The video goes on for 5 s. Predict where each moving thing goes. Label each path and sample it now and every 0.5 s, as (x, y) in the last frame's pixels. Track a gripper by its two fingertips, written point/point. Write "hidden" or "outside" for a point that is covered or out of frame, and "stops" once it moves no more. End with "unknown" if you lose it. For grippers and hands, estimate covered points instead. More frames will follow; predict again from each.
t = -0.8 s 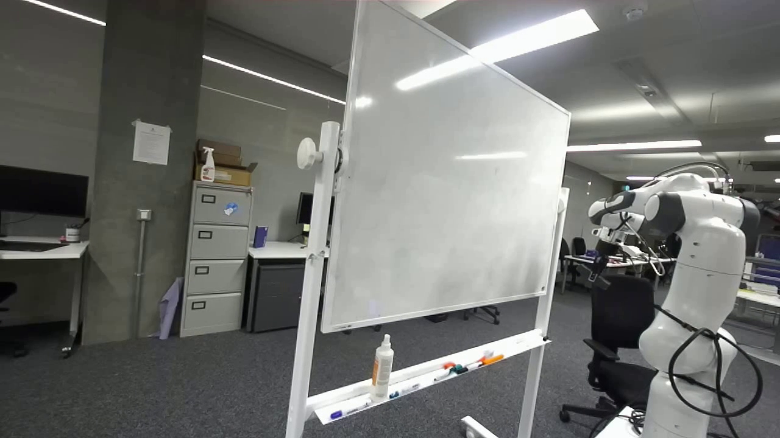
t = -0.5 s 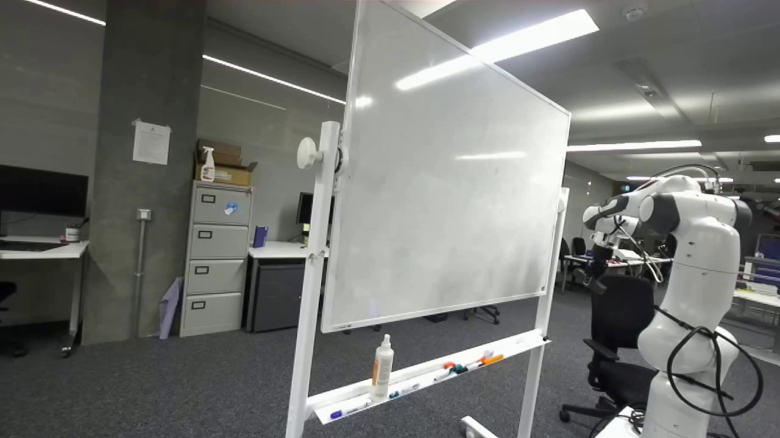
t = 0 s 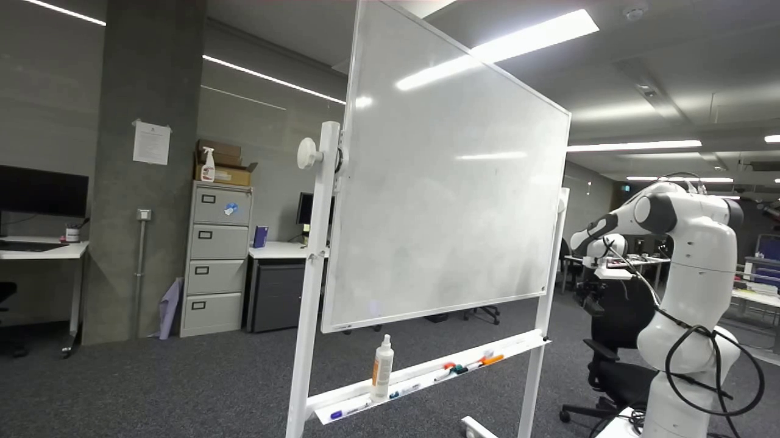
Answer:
black whiteboard eraser: (592, 307) (582, 312) (579, 316) (559, 328) (537, 336) (530, 338) (523, 337) (519, 338) (518, 343) stops
gripper: (595, 306)/(584, 307) (584, 316)/(570, 315) (585, 318)/(571, 316) (566, 334)/(551, 329) (542, 346)/(529, 338) (536, 350)/(524, 342) (527, 343)/(516, 335) (523, 346)/(513, 337) stops

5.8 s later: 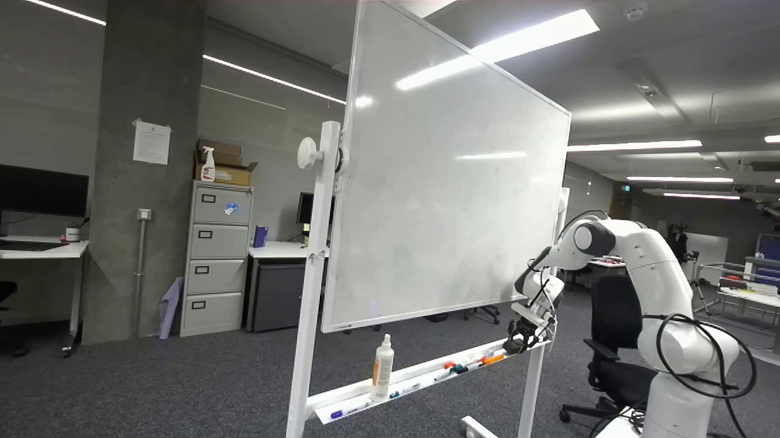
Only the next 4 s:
gripper: (520, 353)/(510, 345) (521, 354)/(510, 346) (528, 356)/(510, 344) (532, 354)/(513, 343) (531, 345)/(512, 333) (539, 342)/(520, 330) (581, 370)/(558, 364) (596, 361)/(579, 365) (593, 323)/(581, 330)

